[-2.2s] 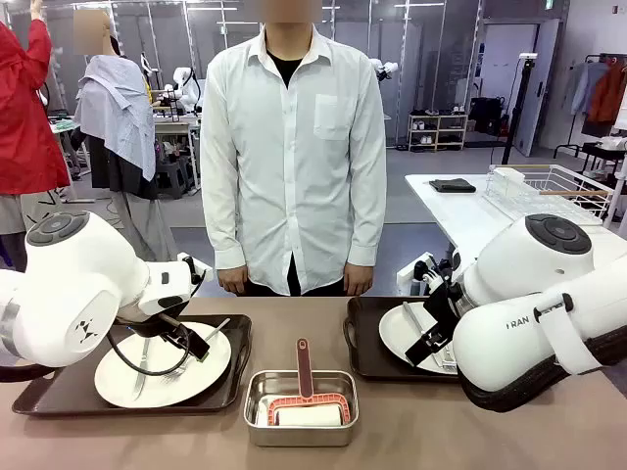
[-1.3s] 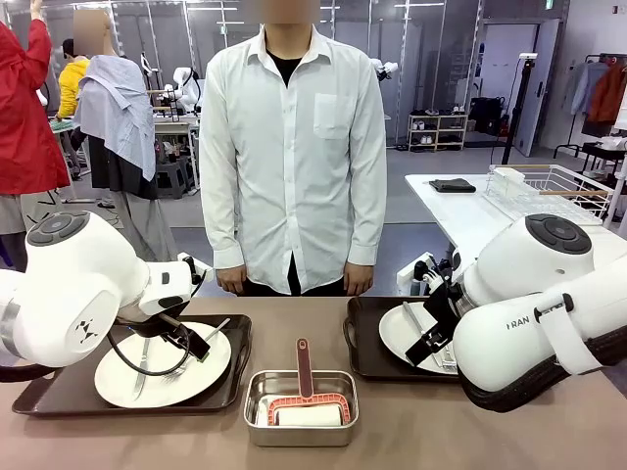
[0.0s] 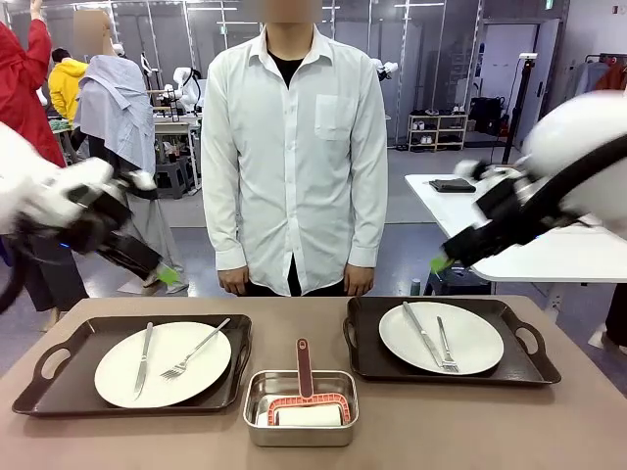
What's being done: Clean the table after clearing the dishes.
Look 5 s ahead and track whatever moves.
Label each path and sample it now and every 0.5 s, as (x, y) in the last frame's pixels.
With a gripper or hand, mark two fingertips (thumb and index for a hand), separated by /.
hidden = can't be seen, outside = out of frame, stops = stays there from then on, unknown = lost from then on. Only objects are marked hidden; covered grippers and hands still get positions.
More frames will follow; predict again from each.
dark brown tray: (448, 340) (448, 340) (448, 340) (448, 340) (448, 340) (448, 340) (441, 334) (437, 316) (456, 260) (469, 227) (471, 219)
white plate: (441, 338) (441, 338) (441, 338) (441, 338) (441, 338) (441, 338) (435, 331) (436, 312) (456, 257) (468, 225) (469, 216)
silver knife: (423, 335) (423, 335) (423, 335) (423, 335) (423, 335) (423, 335) (418, 329) (419, 311) (446, 258) hidden hidden
silver fork: (446, 347) (446, 347) (446, 347) (446, 347) (446, 347) (446, 347) (441, 339) (441, 316) (460, 258) hidden hidden
hand on the left: (247, 285)/(242, 294) (247, 285)/(242, 294) (252, 284)/(248, 294) (266, 283)/(263, 293) (280, 282)/(277, 293) (324, 282)/(325, 296) (336, 301)/(331, 313) (354, 308)/(347, 319) (411, 271)/(404, 280) (448, 244)/(441, 253) (460, 236)/(455, 246)
hand on the right: (345, 288)/(350, 296) (345, 288)/(350, 296) (354, 287)/(358, 295) (377, 286)/(380, 295) (401, 284)/(402, 294) (493, 284)/(506, 298) (474, 286)/(487, 293) (449, 274)/(459, 276) (431, 230)/(437, 234) outside outside
robot's left gripper: (171, 280)/(150, 274) (62, 232)/(60, 248) outside outside outside stops
robot's right gripper: (463, 265)/(436, 267) (572, 245)/(563, 214) outside outside outside outside outside outside outside outside (523, 258)/(501, 243)

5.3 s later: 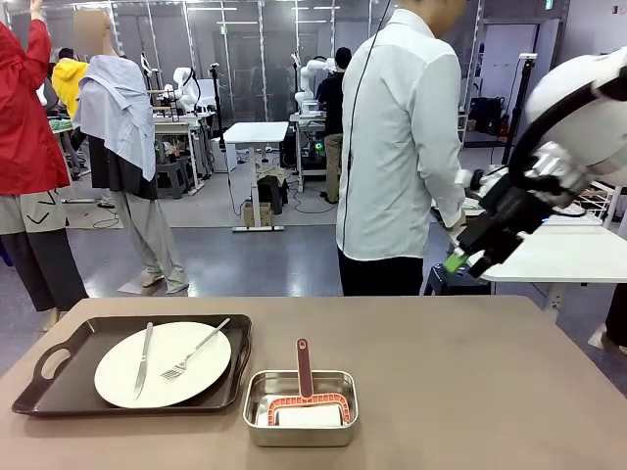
silver knife: hidden hidden hidden (460, 206) (460, 206) hidden (469, 153) (469, 159) (499, 168) (510, 173) (510, 175)
dark folded cloth: (452, 185) (452, 185) (452, 185) (444, 185) hidden (461, 145) (471, 152) (457, 149) (438, 159) hidden hidden
hand on the left: (467, 231)/(463, 242) (458, 220)/(455, 229) (460, 206)/(458, 214) (465, 202)/(460, 210) (468, 190)/(462, 197) (468, 149)/(467, 157) (471, 148)/(467, 160) (473, 162)/(470, 170) (500, 166)/(503, 166) (496, 177)/(500, 176) (473, 190)/(472, 195)
robot's right gripper: (469, 278)/(447, 271) (451, 287)/(429, 282) (453, 286)/(431, 282) (397, 293)/(383, 292) (346, 304)/(335, 305) (329, 330)/(318, 333) (317, 347)/(308, 347) (310, 355)/(303, 354) (308, 364)/(304, 362) (304, 367)/(304, 366) (302, 363)/(301, 363)

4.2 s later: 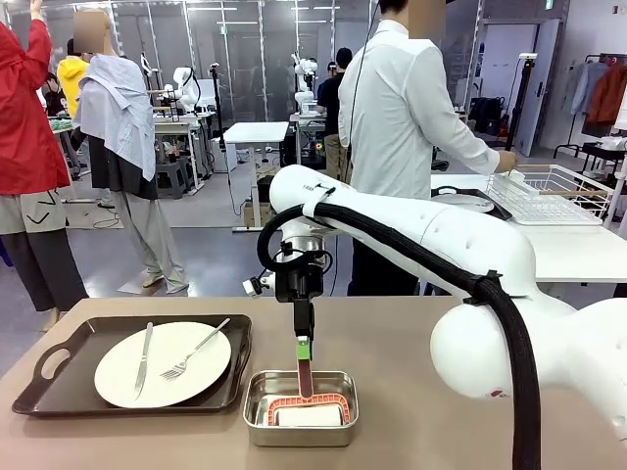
pink lint roller: (308, 396) (306, 393) (305, 391) (295, 310) (328, 263) (356, 247) (385, 255) (413, 286) (426, 313) (424, 332) (411, 336)
silver fork: (469, 203) hidden hidden hidden hidden hidden (460, 155) (460, 155) hidden hidden hidden
dark folded cloth: (431, 163) hidden hidden hidden hidden (459, 162) (458, 158) (457, 158) hidden (421, 160) hidden
hand on the left: (510, 168)/(516, 164) (487, 182)/(488, 184) (463, 196)/(460, 203) outside (465, 174)/(461, 183) (457, 156)/(454, 164) (458, 150)/(455, 158) (456, 151)/(453, 160) outside outside outside
robot's right gripper: (306, 364)/(304, 363) (303, 367)/(302, 366) (300, 355)/(300, 355) (299, 275)/(295, 275) (343, 231)/(338, 230) (369, 211)/(362, 209) (404, 224)/(394, 223) (419, 243)/(408, 240) (451, 309)/(440, 305) (451, 306)/(441, 302) (431, 300)/(422, 294)

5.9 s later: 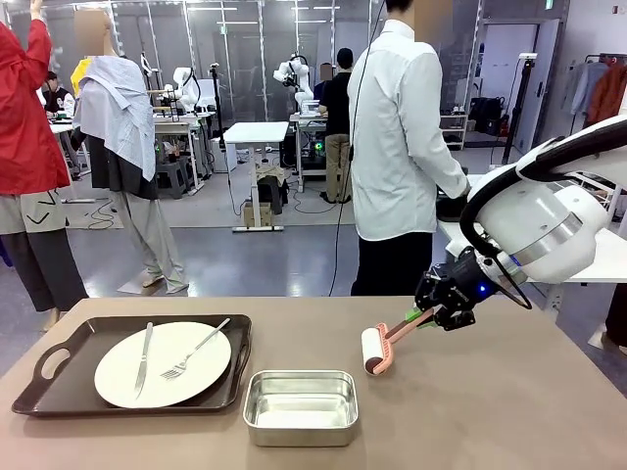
pink lint roller: (389, 343) (406, 351) (428, 351) (481, 357) (509, 353) (516, 342) (522, 331) (529, 333) (531, 336) (514, 332) (429, 316)
white plate: (458, 188) (457, 180) (463, 178) (465, 179) (488, 178) (526, 176) (563, 173) (564, 176) (572, 172) stops
dark folded cloth: hidden (466, 173) (464, 171) (469, 170) hidden hidden hidden hidden (431, 172) (441, 175) (441, 183)
hand on the left: (472, 185)/(467, 194) (464, 175)/(460, 185) (468, 174)/(463, 184) (473, 173)/(468, 183) (497, 170)/(495, 177) (533, 165)/(537, 168) (569, 160)/(578, 159) (573, 164)/(578, 165) (549, 185)/(546, 193) (441, 238)/(434, 245) (417, 236)/(409, 244)
hand on the right: outside outside outside outside outside outside outside outside outside (438, 166)/(436, 174) (429, 178)/(430, 185)
robot's right gripper: (417, 328)/(410, 321) (437, 340)/(429, 333) (462, 341)/(454, 334) (514, 343)/(505, 337) (575, 348)/(563, 342) (578, 329)/(566, 324) (559, 307)/(547, 303) (563, 309)/(551, 305) (564, 310)/(553, 306) (562, 309)/(550, 306) (448, 277)/(439, 280)

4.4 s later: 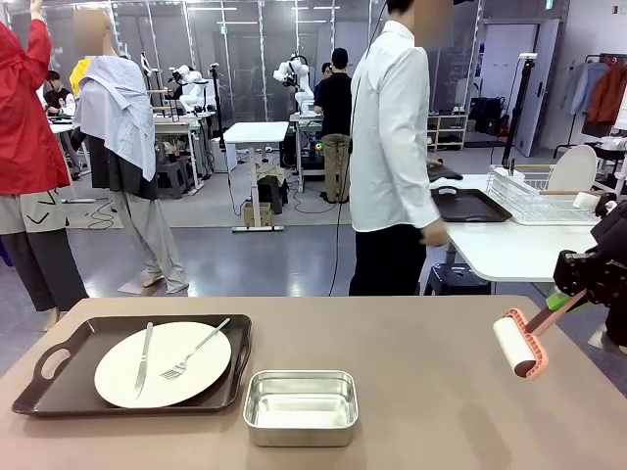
pink lint roller: (531, 336) (447, 316) (359, 315) (307, 333) (296, 339) (296, 348) (297, 363) (299, 377) stops
hand on the left: (447, 238)/(440, 246) (416, 236)/(409, 244) (419, 236)/(410, 243) (420, 234)/(412, 241) (399, 246)/(390, 254) outside outside outside outside (260, 281)/(256, 290) (221, 287)/(215, 296)
hand on the right: (440, 164)/(438, 171) (429, 178)/(430, 185) outside outside (400, 223)/(401, 231) (400, 236)/(402, 244) (402, 258)/(404, 267) (403, 280)/(407, 289) (401, 288)/(406, 296) (375, 289)/(381, 297) (334, 291)/(340, 298)
robot's right gripper: (564, 310)/(553, 306) (476, 282)/(467, 283) (365, 273)/(359, 279) (306, 294)/(300, 301) (294, 298)/(287, 304) (293, 303)/(287, 309) (294, 320)/(289, 327) (299, 335)/(295, 342) (304, 340)/(300, 349) (308, 327)/(300, 349) (309, 321)/(300, 346)

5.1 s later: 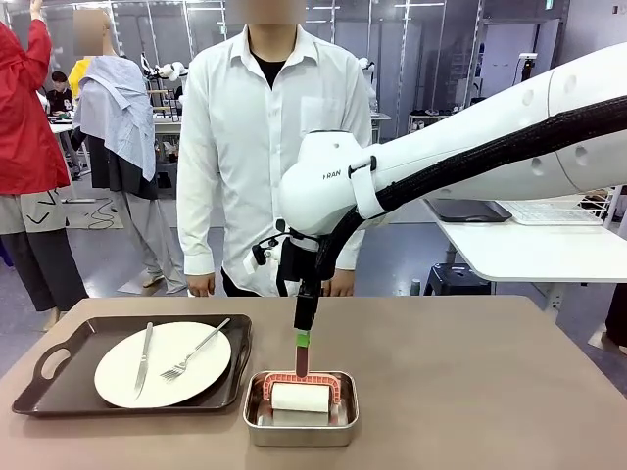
dark brown tray: (141, 365) (141, 365) (141, 365) (141, 365) (141, 365) (141, 365) (141, 365) (141, 365) (148, 359) (189, 330) (220, 311)
white plate: (163, 364) (163, 364) (163, 364) (163, 364) (163, 364) (163, 364) (163, 364) (163, 364) (169, 358) (207, 327) (236, 307)
silver knife: (143, 361) (143, 361) (143, 361) (143, 361) (143, 361) (143, 361) (143, 361) (143, 361) (149, 356) (188, 327) (218, 307)
silver fork: (194, 352) (194, 352) (194, 352) (194, 352) (194, 352) (194, 352) (194, 352) (194, 352) (199, 347) (230, 320) (256, 301)
hand on the left: (213, 288)/(207, 298) (248, 288)/(243, 297) (249, 287)/(245, 297) (253, 287)/(248, 297) (250, 288)/(245, 297) (239, 288)/(235, 297) (192, 286)/(190, 296) (139, 307)/(126, 313) (102, 321)/(82, 323) (137, 301)/(119, 303) (163, 288)/(147, 293)
hand on the right: (326, 291)/(332, 299) (344, 291)/(350, 299) (353, 291)/(358, 299) (356, 291)/(361, 299) (355, 291)/(360, 299) (346, 289)/(351, 297) (310, 281)/(312, 291) (272, 306)/(279, 315) (246, 320)/(258, 330) (271, 295)/(283, 303) (289, 278)/(301, 287)
robot's right gripper: (309, 321)/(300, 346) (309, 321)/(300, 346) (309, 321)/(300, 346) (311, 305)/(297, 322) (397, 254)/(376, 236) (556, 250)/(553, 206) outside stops

